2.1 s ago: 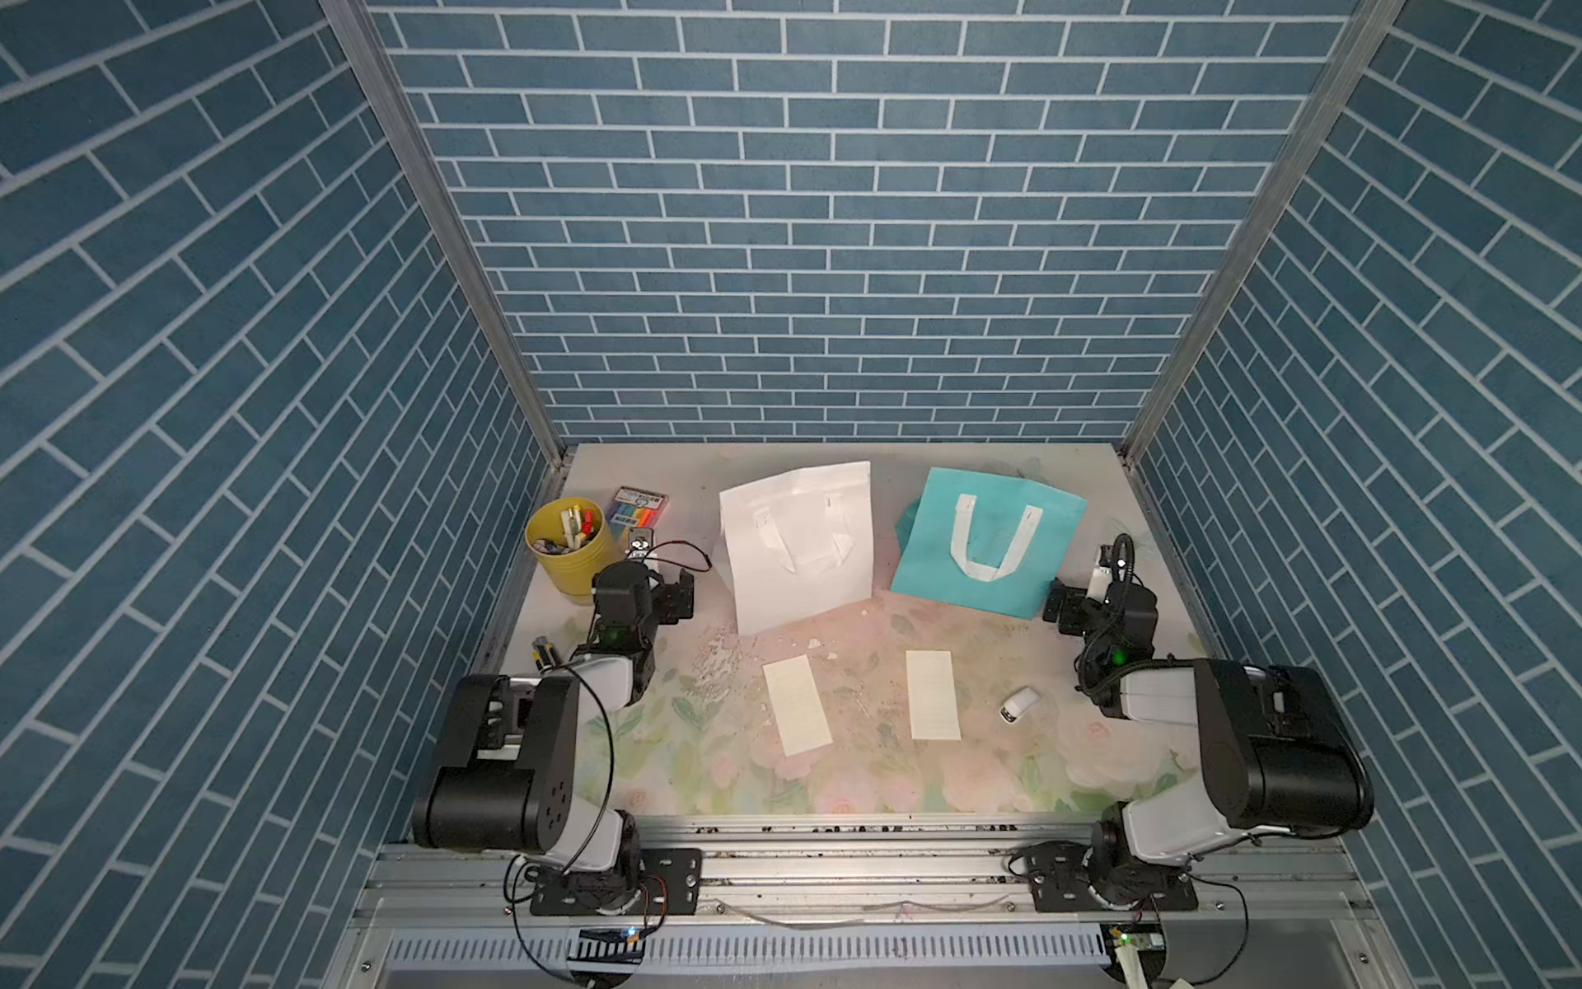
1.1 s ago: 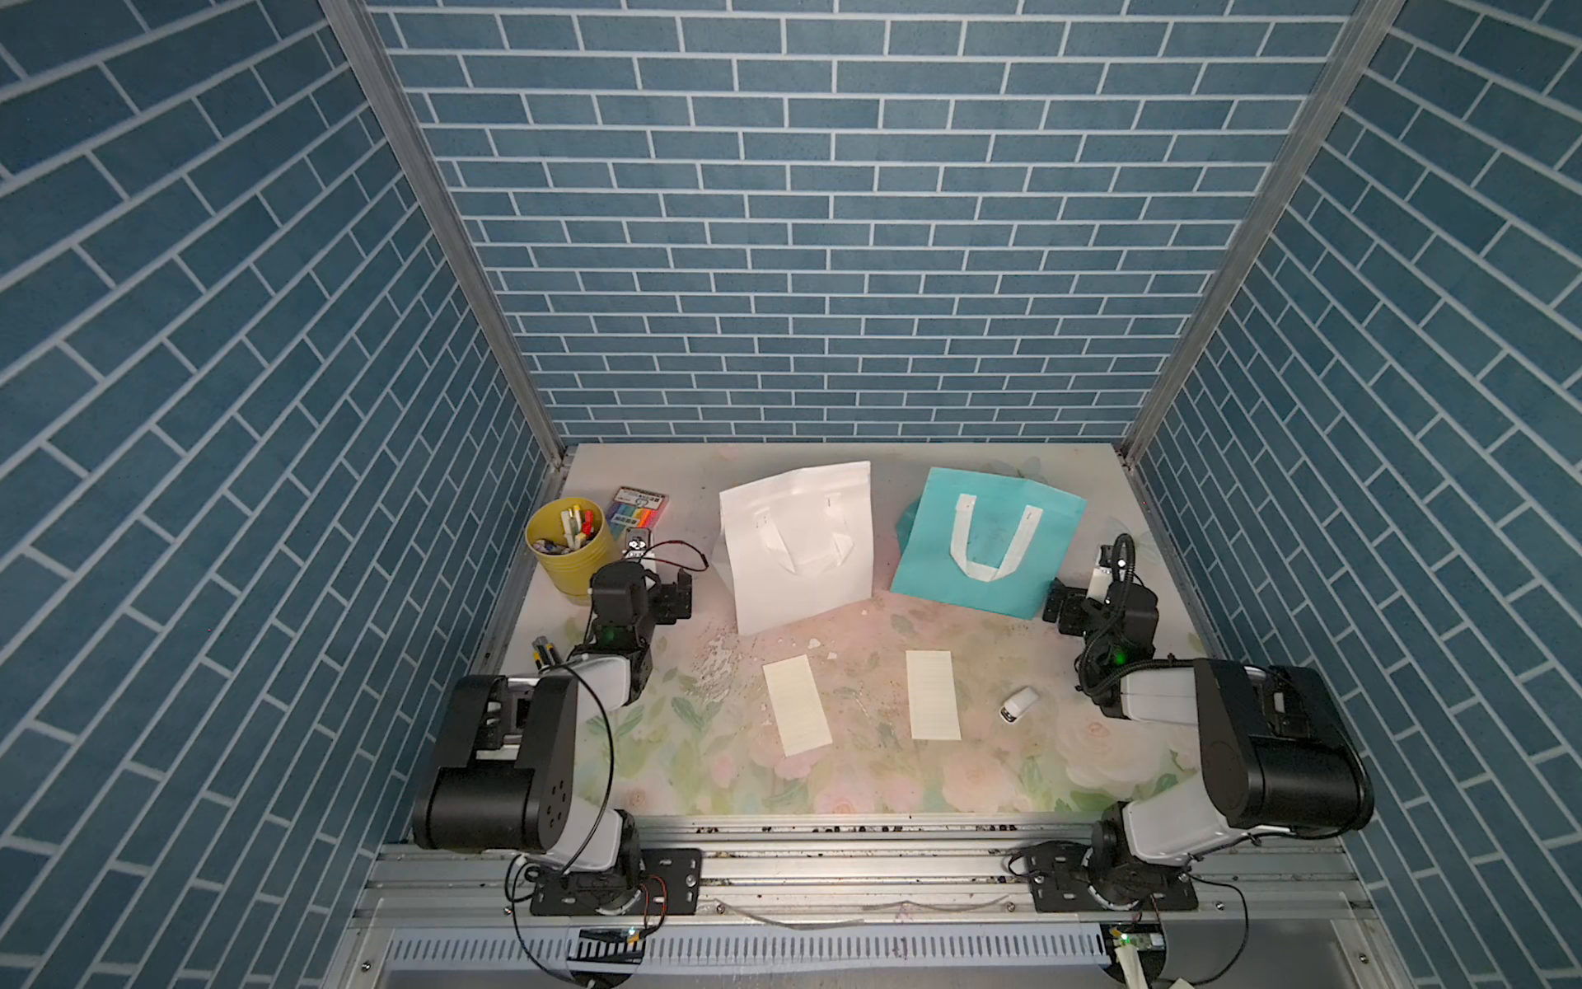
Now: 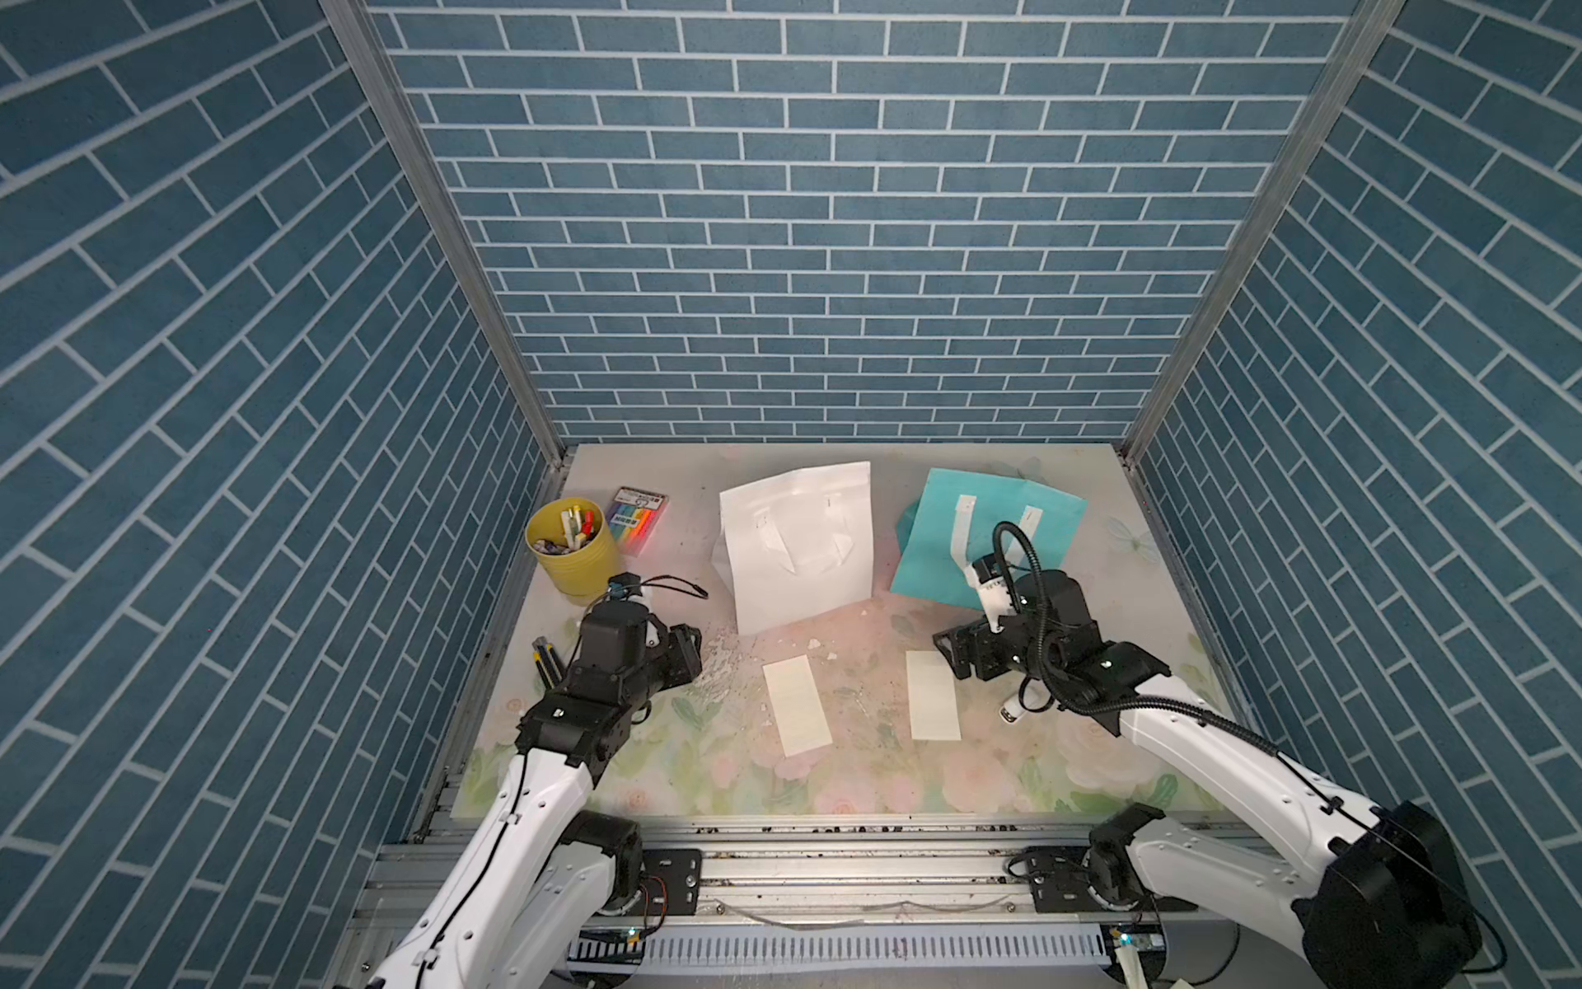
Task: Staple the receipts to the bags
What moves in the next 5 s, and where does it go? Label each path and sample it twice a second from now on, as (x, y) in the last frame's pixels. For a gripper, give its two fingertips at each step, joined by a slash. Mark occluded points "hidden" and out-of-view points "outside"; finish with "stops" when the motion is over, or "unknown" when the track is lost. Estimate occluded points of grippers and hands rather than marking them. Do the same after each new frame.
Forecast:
robot's left gripper: (667, 643)/(699, 634) (734, 688)/(736, 688) (773, 691)/(774, 691) (808, 659)/(809, 659) (783, 664)/(784, 664) (764, 694)/(766, 694) (798, 665)/(799, 665) (781, 695)/(782, 695) (779, 721)/(780, 721) (786, 719)/(787, 719) (792, 715)/(793, 715)
robot's right gripper: (936, 637)/(983, 620) (916, 669)/(959, 650) (914, 680)/(957, 664) (908, 691)/(951, 678) (909, 690)/(952, 679) (911, 690)/(954, 679) (911, 684)/(953, 677) (863, 667)/(900, 660) (838, 654)/(870, 649) (828, 660)/(852, 656) (819, 671)/(838, 672)

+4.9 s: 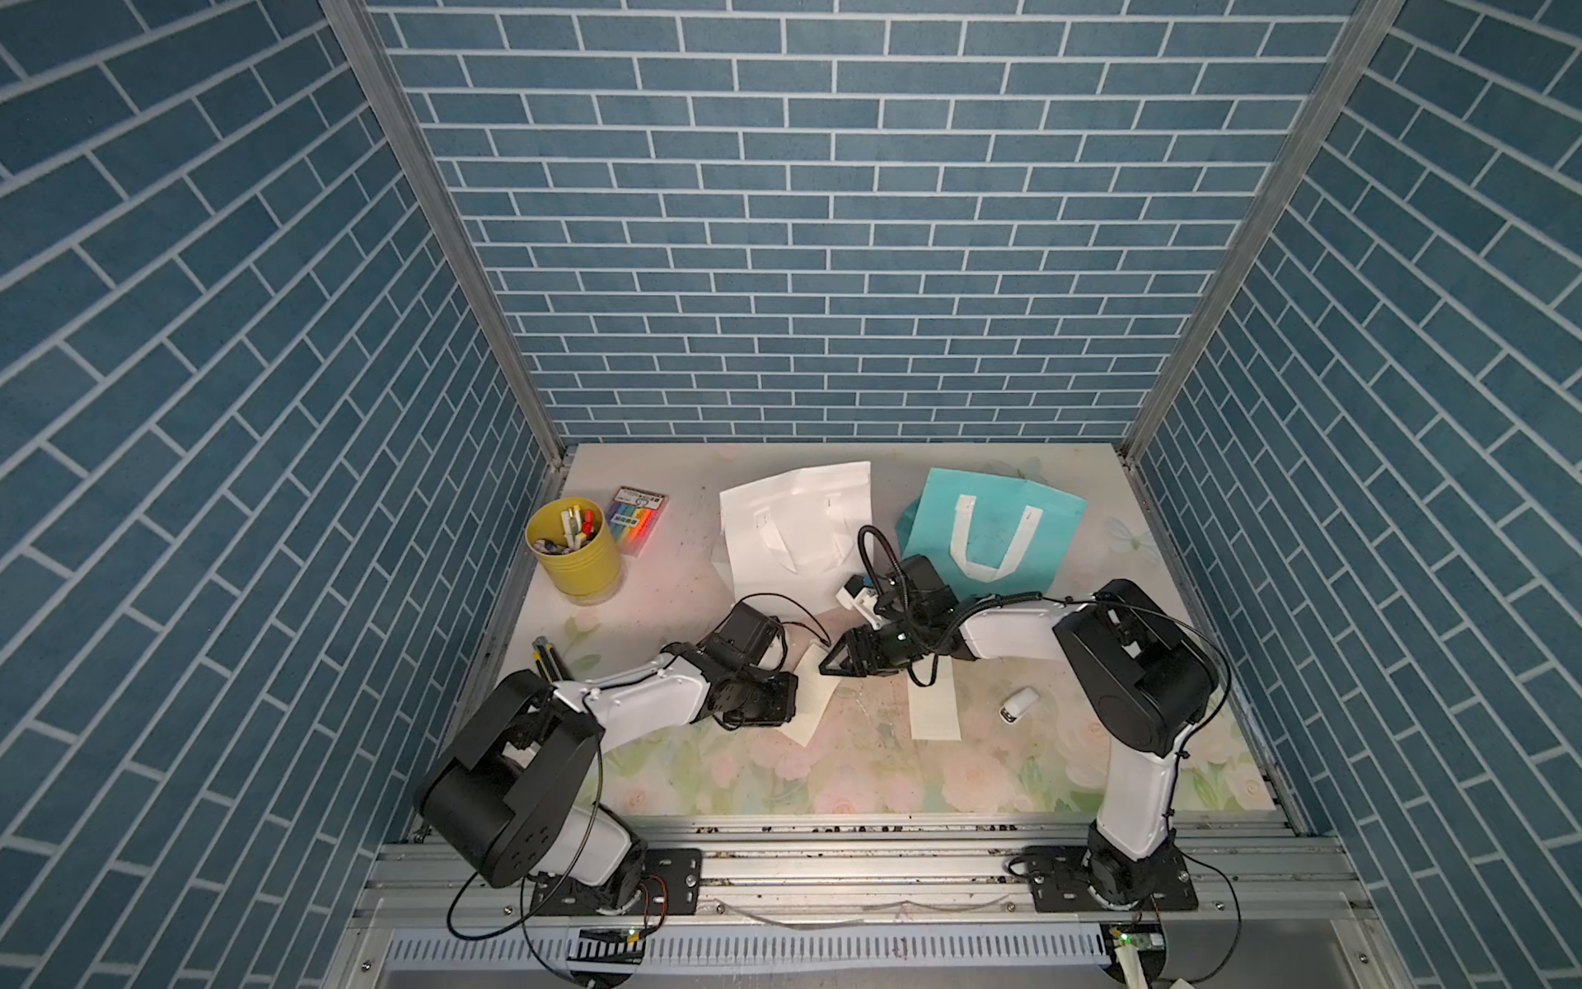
white paper bag: (798, 544) (798, 544) (798, 544) (798, 544) (798, 544) (798, 544) (800, 548) (804, 564) (799, 577) stops
cream paper receipt: (806, 695) (803, 695) (806, 695) (816, 689) (844, 658) (881, 619) (901, 609) (898, 599) (859, 588) (798, 564) (771, 564)
robot's left gripper: (791, 715)/(792, 715) (797, 711)/(798, 711) (799, 710)/(799, 710) (798, 707)/(799, 707) (722, 579)/(754, 583) (700, 510)/(749, 534) (749, 504)/(753, 507) (767, 531)/(768, 533) (743, 542)/(754, 561) (724, 535)/(740, 562) (730, 541)/(742, 560)
robot's right gripper: (821, 671)/(840, 671) (807, 665)/(827, 672) (808, 679)/(821, 683) (821, 678)/(822, 678) (847, 642)/(847, 642) (887, 598)/(887, 598) (907, 595)/(907, 595) (907, 591)/(908, 591) (862, 574)/(862, 574) (796, 547)/(796, 546) (768, 549)/(768, 548)

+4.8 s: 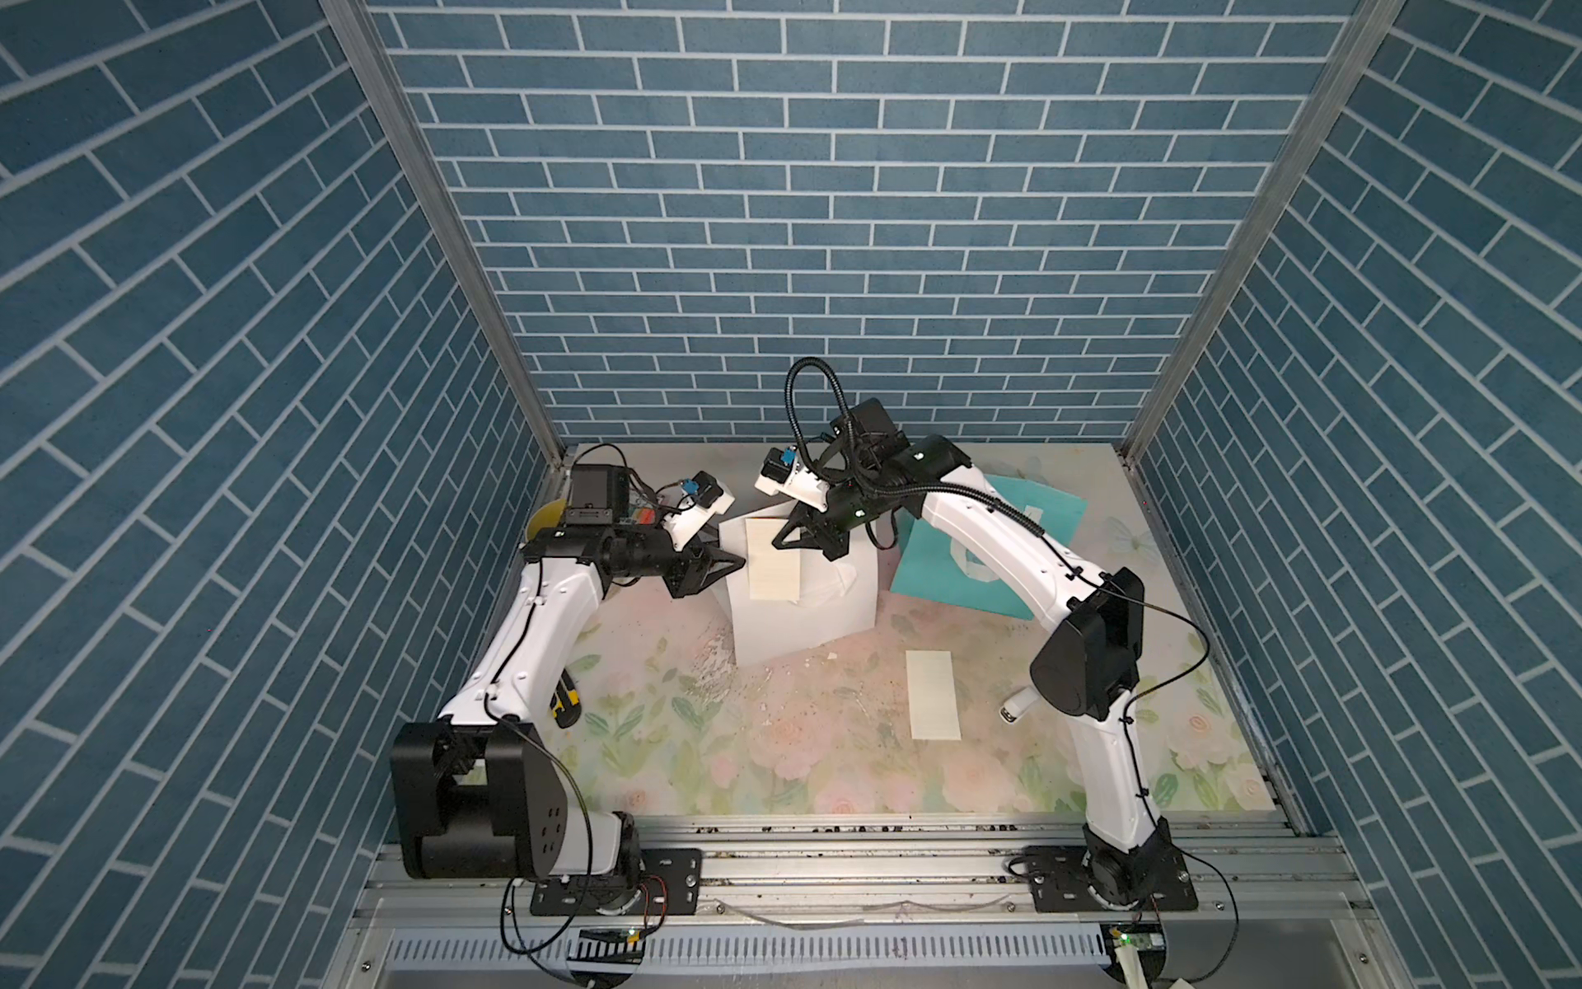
small white stapler: (1018, 705) (1018, 705) (1018, 705) (1018, 705) (1018, 705) (1018, 705) (1018, 705) (1018, 705) (1024, 709) (988, 656) (892, 549)
robot's left gripper: (729, 540)/(742, 562) (731, 540)/(742, 558) (734, 543)/(740, 553) (737, 541)/(738, 543) (732, 538)/(732, 539) (724, 532)/(725, 533) stops
robot's right gripper: (774, 545)/(774, 544) (764, 555)/(764, 554) (757, 548)/(757, 547) (755, 548)/(755, 546) (824, 568)/(846, 543) (1023, 647)/(1073, 663) (1036, 686)/(1087, 718) (1013, 685)/(1050, 714) (1019, 699)/(1041, 718) (997, 661)/(1012, 666) (867, 508)/(881, 505)

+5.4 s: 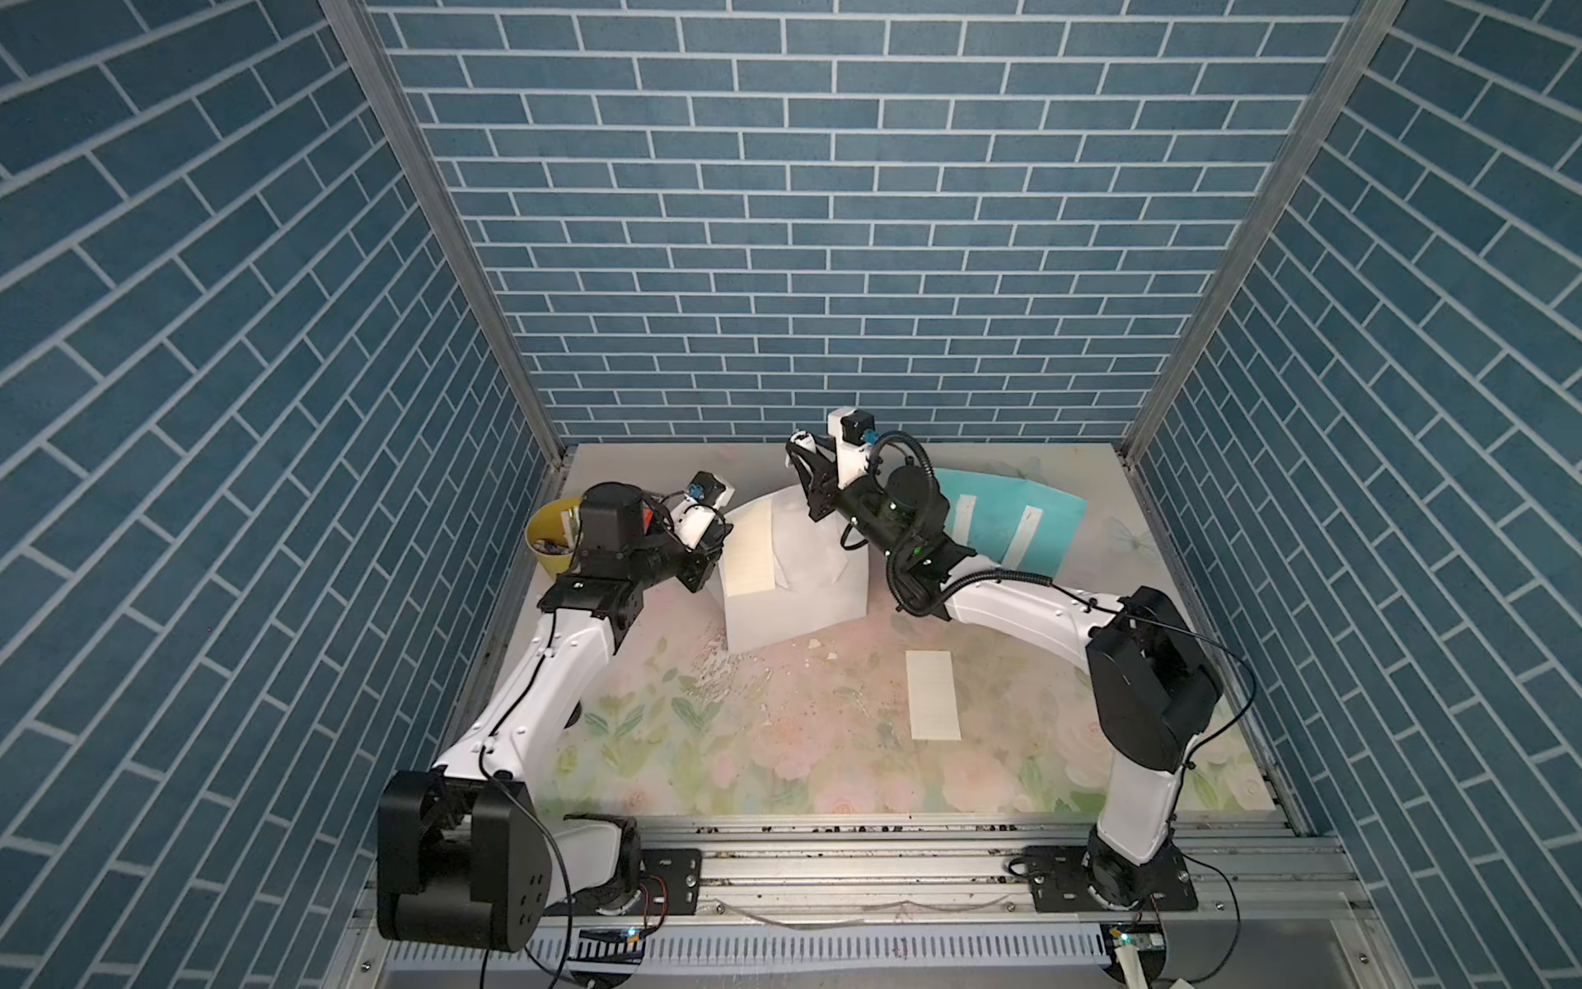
small white stapler: (806, 455) (770, 471) (765, 478) (760, 482) (757, 484) (758, 489) (754, 488) (754, 491) (754, 502) stops
robot's right gripper: (788, 443)/(800, 436) (750, 466)/(763, 460) (747, 470)/(760, 464) (742, 473)/(755, 468) (739, 475)/(752, 470) (741, 483)/(755, 479) (735, 482)/(748, 478) (737, 486)/(751, 482) (736, 489)/(752, 485) (734, 497)/(759, 490) (819, 460)/(843, 433)

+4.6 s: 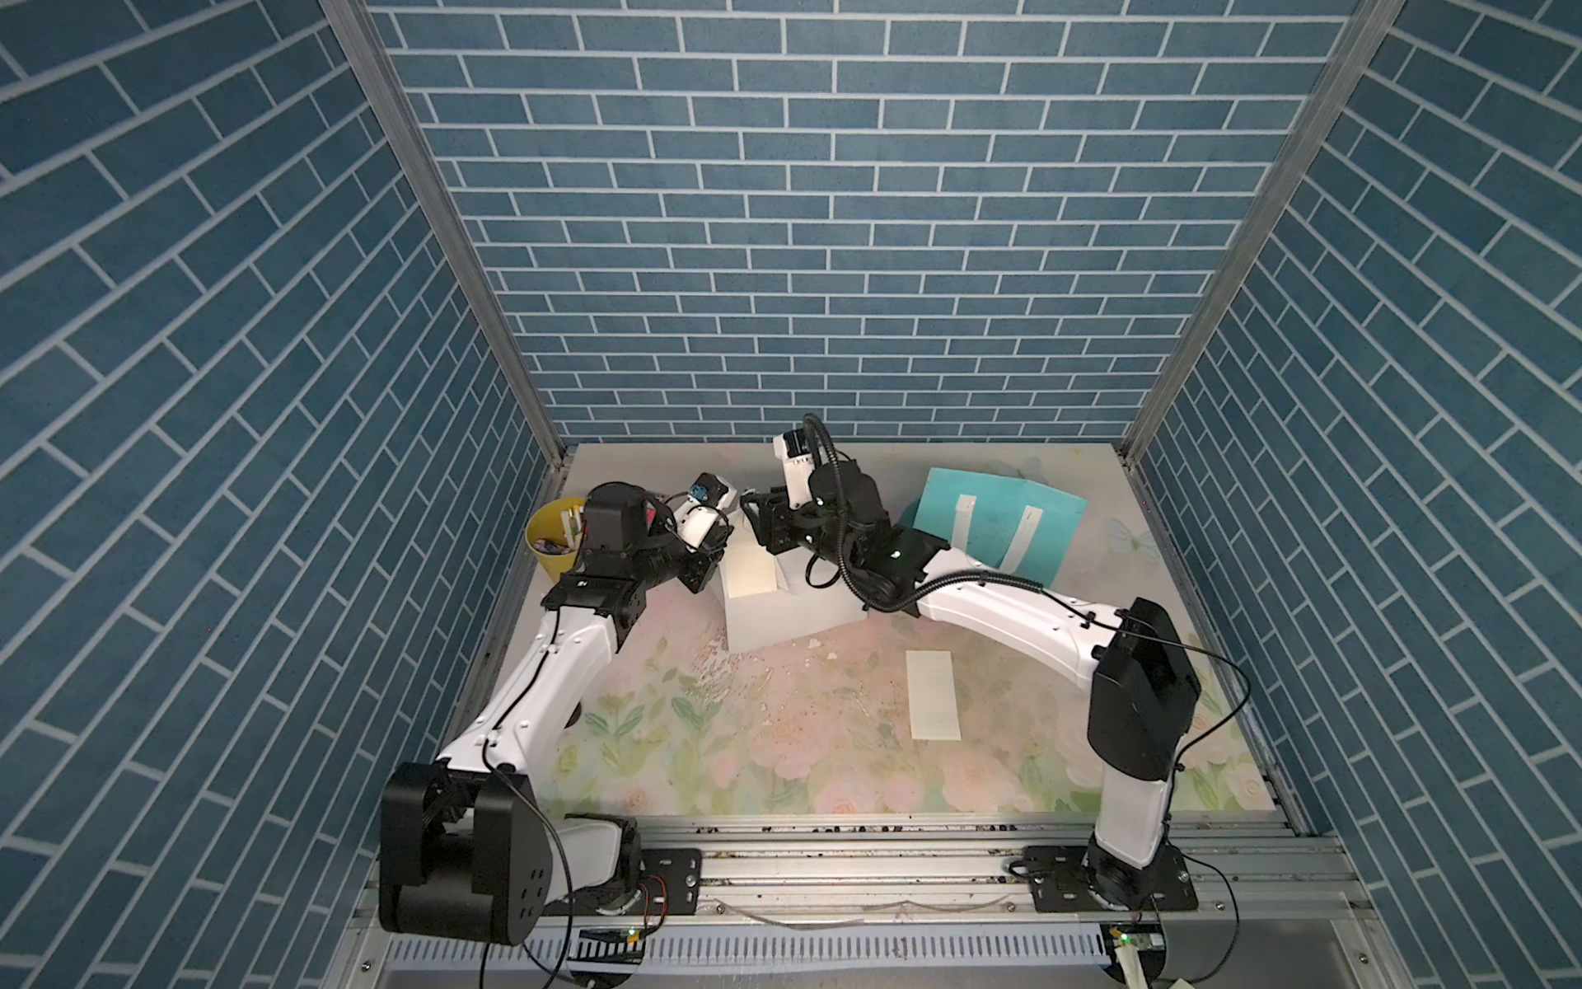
cream paper receipt: (749, 549) (751, 553) (763, 561) (768, 570) (771, 571) (771, 569) (775, 571) (776, 569) (776, 569) (775, 564) (763, 545)
small white stapler: (754, 507) (756, 511) (770, 519) (774, 524) (776, 526) (776, 525) (778, 524) (779, 521) (785, 511) (811, 489) (907, 533)
robot's left gripper: (730, 528)/(731, 529) (732, 529)/(734, 530) (745, 534)/(747, 536) (756, 544)/(757, 546) (758, 547)/(759, 548) (759, 544)/(760, 545) (761, 546)/(761, 547) (761, 543)/(762, 545) (758, 544)/(759, 546) (758, 542)/(759, 544) (754, 520)/(755, 522)
robot's right gripper: (744, 496)/(772, 488) (823, 452)/(842, 417) (809, 526)/(800, 487) (788, 542)/(776, 500) (786, 541)/(776, 500) (778, 549)/(766, 511) (776, 540)/(772, 526) (782, 536)/(784, 500) (767, 518)/(789, 497) (778, 504)/(787, 496) (896, 455)/(909, 450)

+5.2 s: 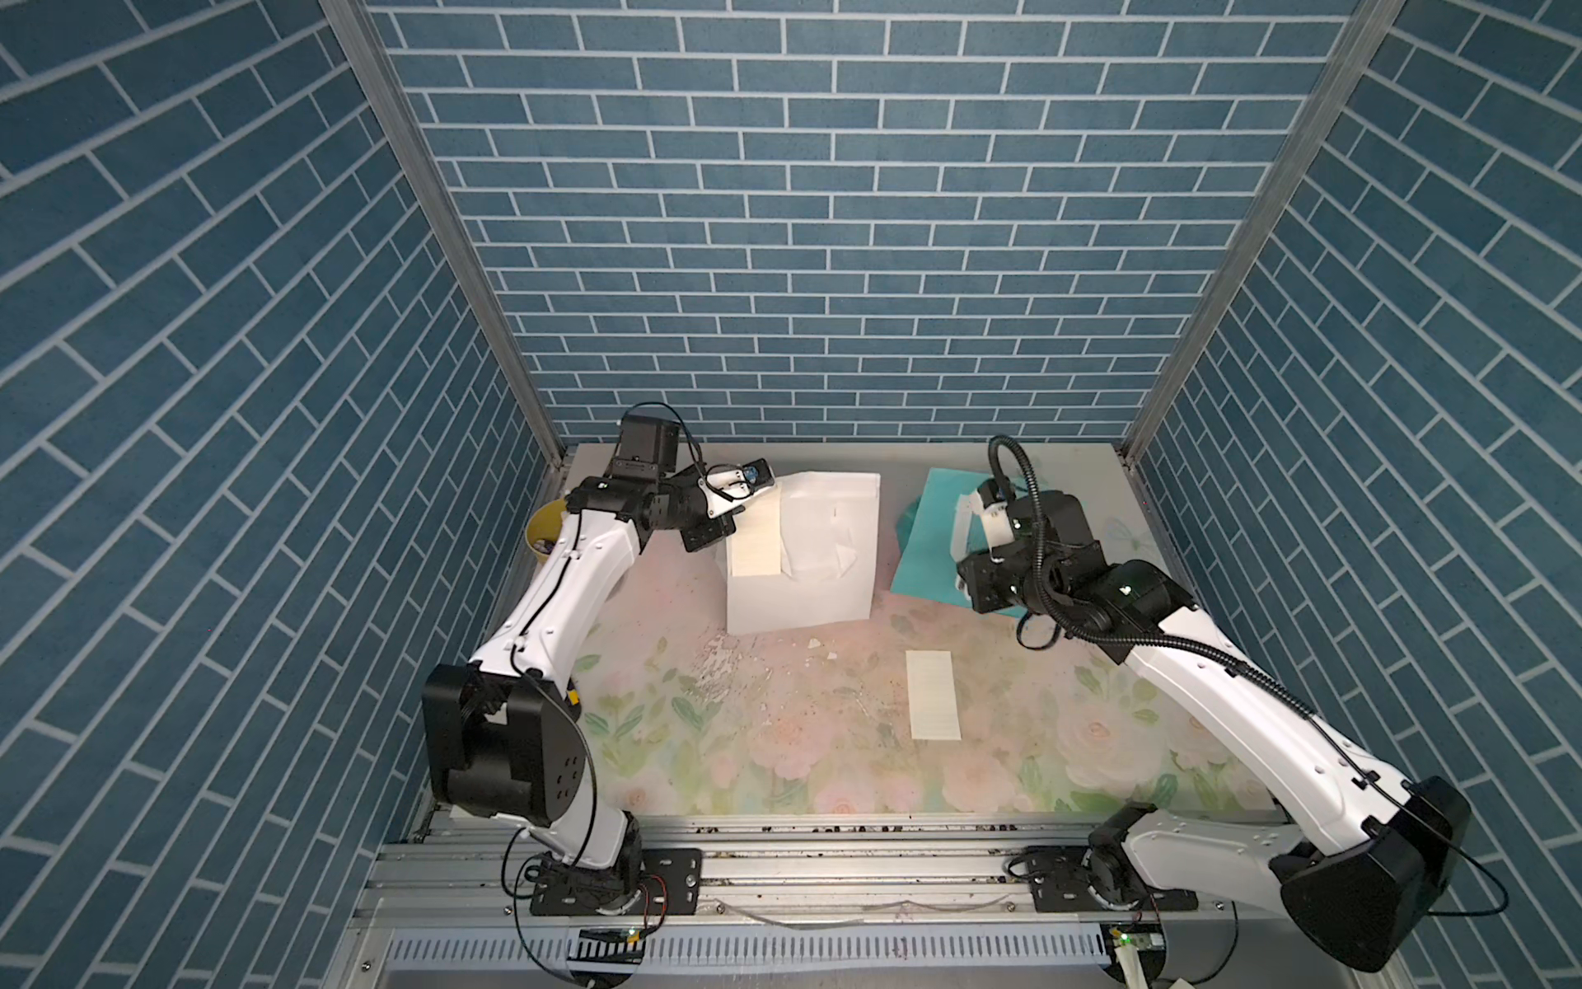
small white stapler: (979, 581) (1038, 710) (1040, 714) (1041, 721) (1041, 722) hidden (1041, 722) stops
robot's left gripper: (739, 507)/(739, 509) (717, 476)/(732, 498) (710, 452)/(754, 481) (766, 554)/(806, 584) (839, 636)/(864, 657) (905, 650)/(910, 654) (921, 663)/(922, 663) stops
robot's right gripper: (963, 565)/(977, 562) (1030, 700)/(1045, 704) (1033, 709)/(1048, 713) (1033, 708)/(1057, 715) (974, 707)/(1002, 717) (955, 719)/(980, 737) (940, 711)/(963, 729) (938, 714)/(959, 732) (928, 719)/(947, 739) (927, 710)/(938, 722) (940, 710)/(941, 710)

